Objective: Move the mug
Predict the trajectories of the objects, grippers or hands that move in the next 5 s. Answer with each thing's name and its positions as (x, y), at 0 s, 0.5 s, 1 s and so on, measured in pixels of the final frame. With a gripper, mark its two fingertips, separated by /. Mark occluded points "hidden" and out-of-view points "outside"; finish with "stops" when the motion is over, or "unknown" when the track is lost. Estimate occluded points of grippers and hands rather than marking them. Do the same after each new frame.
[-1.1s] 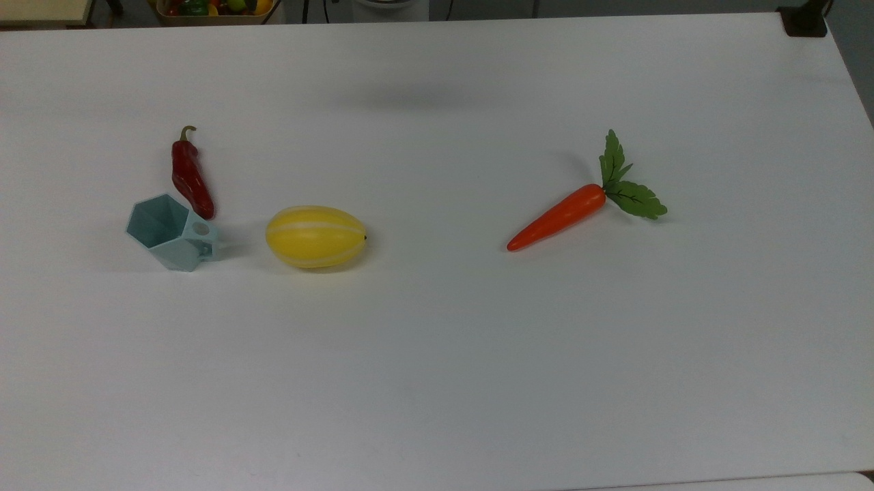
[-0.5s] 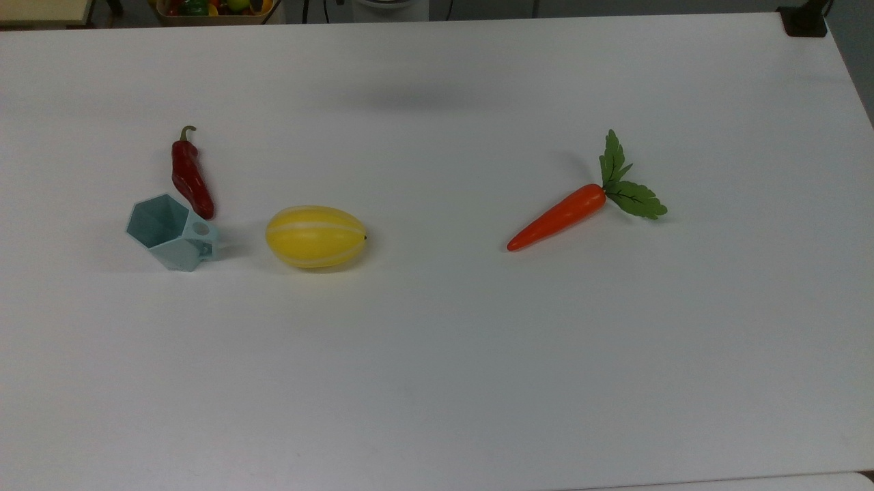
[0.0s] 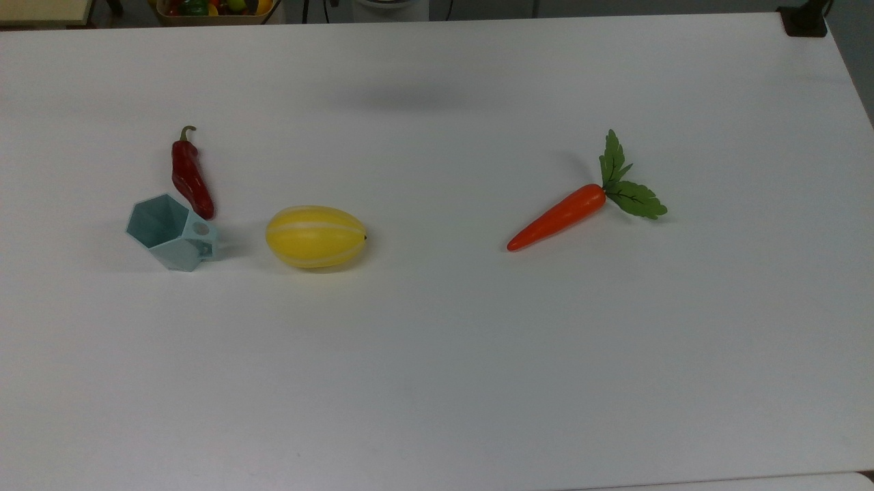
light blue hexagonal mug: (172, 232) (172, 232) (172, 232) (172, 232) (172, 232) (172, 232) (170, 231) (165, 229) (158, 229) (170, 213) (244, 167)
gripper: (256, 9)/(331, 5) (256, 22)/(318, 40) (224, 63)/(233, 112) (221, 149)/(218, 188) (214, 195)/(209, 229) (212, 213)/(208, 246) (212, 230)/(210, 247) (205, 230)/(203, 245) (200, 230)/(198, 245) (205, 217)/(206, 232) (283, 154)/(293, 169)

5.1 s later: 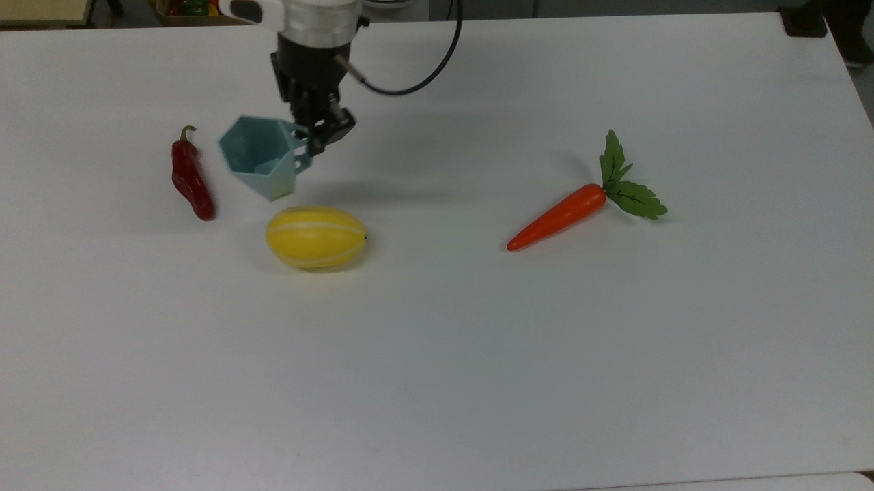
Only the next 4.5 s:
light blue hexagonal mug: (264, 155) (342, 105) (364, 72) (366, 97) (368, 112) stops
gripper: (305, 137)/(316, 151) (368, 72)/(387, 76) (353, 38)/(370, 33) (358, 72)/(373, 66) (359, 85)/(375, 79) (349, 92)/(387, 78) (340, 74)/(396, 53) outside outside outside

